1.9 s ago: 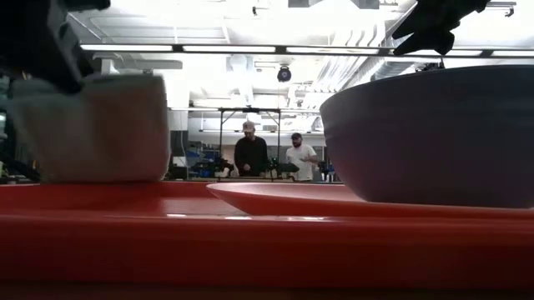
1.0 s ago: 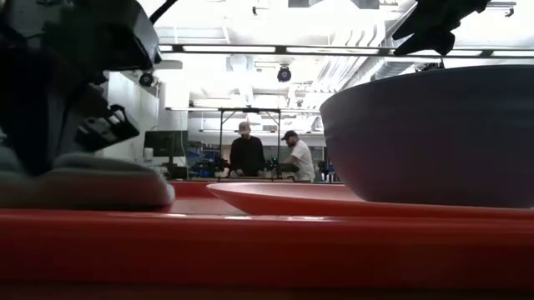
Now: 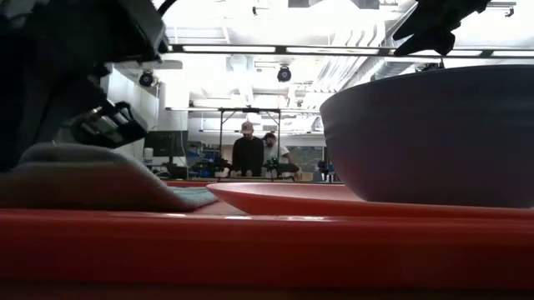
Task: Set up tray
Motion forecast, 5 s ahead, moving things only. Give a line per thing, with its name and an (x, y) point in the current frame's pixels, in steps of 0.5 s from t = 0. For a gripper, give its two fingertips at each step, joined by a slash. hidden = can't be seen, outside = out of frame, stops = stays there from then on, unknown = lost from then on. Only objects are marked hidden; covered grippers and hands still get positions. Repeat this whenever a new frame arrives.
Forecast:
light green cloth napkin: (88, 183) (111, 195) (116, 199) stops
robot's left gripper: (7, 176)/(7, 176) (22, 199)/(22, 199) (32, 193)/(31, 193) (47, 199)/(13, 183) (92, 154)/(36, 110) (180, 71)/(169, 54) (143, 76)/(156, 75) (151, 108)/(167, 106) (151, 130)/(166, 130) (162, 152)/(175, 152) (143, 157)/(157, 158)

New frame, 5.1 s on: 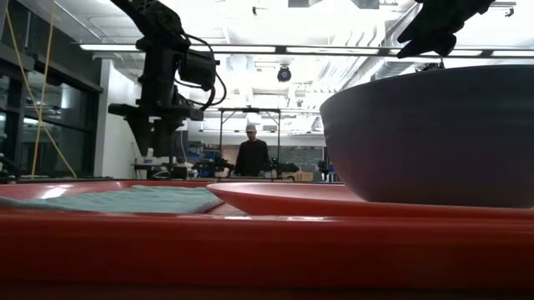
black-handled knife: hidden hidden hidden hidden hidden hidden (169, 172) (169, 146) (143, 113) (113, 96) (125, 107)
robot's left gripper: (143, 158)/(158, 160) (141, 181)/(160, 181) (152, 180)/(171, 179) (152, 189)/(172, 189) (151, 197)/(171, 197) (155, 197)/(166, 198) (153, 187)/(159, 187) (165, 146)/(170, 145) (133, 113)/(138, 111) (99, 99)/(106, 94) (120, 125)/(129, 120)

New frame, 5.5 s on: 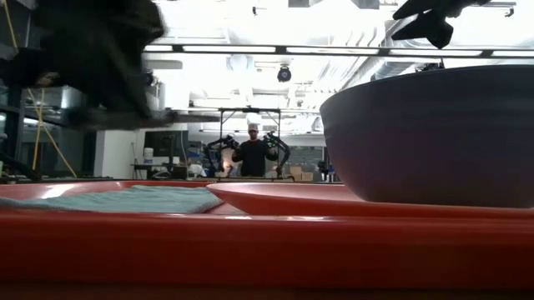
black-handled knife: (138, 119) hidden hidden (224, 48) (196, 82) (161, 125) (144, 159) (154, 182) (162, 195) (167, 200) (167, 200)
robot's left gripper: (139, 126)/(149, 120) (210, 25)/(219, 18) outside (244, 20)/(256, 14) (189, 103)/(201, 103) (154, 129)/(166, 131) (147, 165)/(160, 167) (171, 189)/(185, 191) (166, 189)/(203, 194) (178, 185)/(206, 188) (201, 84)/(211, 84)
robot's right gripper: (392, 17)/(392, 34) outside/(402, 19) outside/(418, 19) outside/(422, 20) (437, 1)/(424, 22) outside/(425, 21) outside/(425, 20) stops

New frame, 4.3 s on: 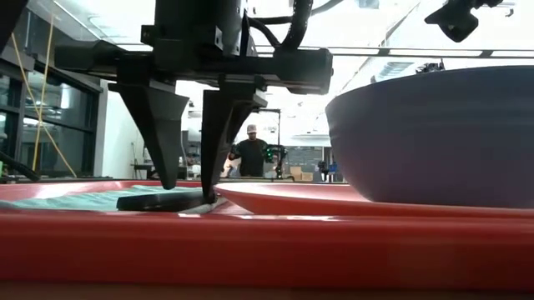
robot's left gripper: (167, 187)/(207, 192) (198, 123)/(211, 124) (216, 83)/(224, 84) (221, 119)/(226, 120) (214, 102)/(219, 102) (187, 128)/(193, 125) (180, 157)/(194, 153) (169, 165)/(194, 162) (184, 170)/(204, 170) (186, 182)/(206, 183) (187, 182)/(208, 182)

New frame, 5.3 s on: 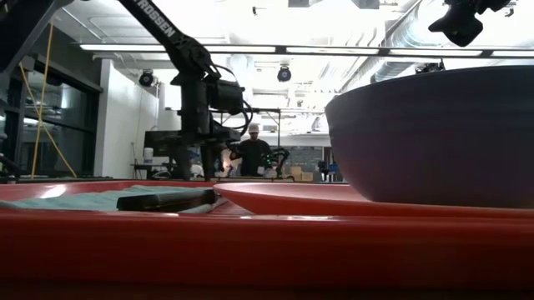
white-handled fork: hidden hidden hidden hidden hidden hidden hidden hidden (182, 122) (153, 74) (144, 97)
robot's left gripper: (188, 183)/(208, 181) (169, 181)/(184, 182) (186, 183)/(203, 182) (179, 183)/(196, 182) (172, 192)/(189, 193) (175, 195)/(190, 195) (181, 195)/(182, 196) (180, 185)/(181, 185) (179, 125)/(181, 124) (137, 66)/(139, 65) (98, 73)/(101, 72)

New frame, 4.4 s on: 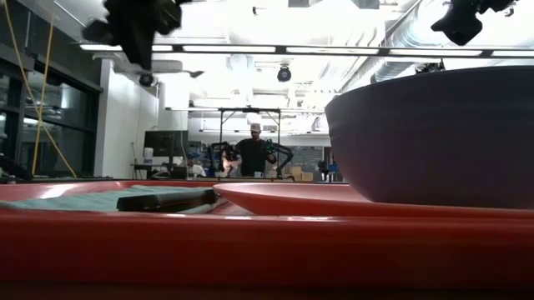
white-handled fork: (155, 69) (146, 92) (137, 116) (123, 138) (125, 161) (133, 174) (141, 174) (144, 182) (150, 197) stops
robot's left gripper: (145, 74)/(147, 73) (99, 65)/(102, 63) (122, 120)/(126, 119) (109, 130)/(113, 129) (108, 172)/(113, 172) (111, 180)/(117, 181) (141, 181)/(146, 181) (105, 195)/(111, 196) (117, 215)/(137, 217) (128, 198)/(147, 200) (120, 196)/(156, 198)

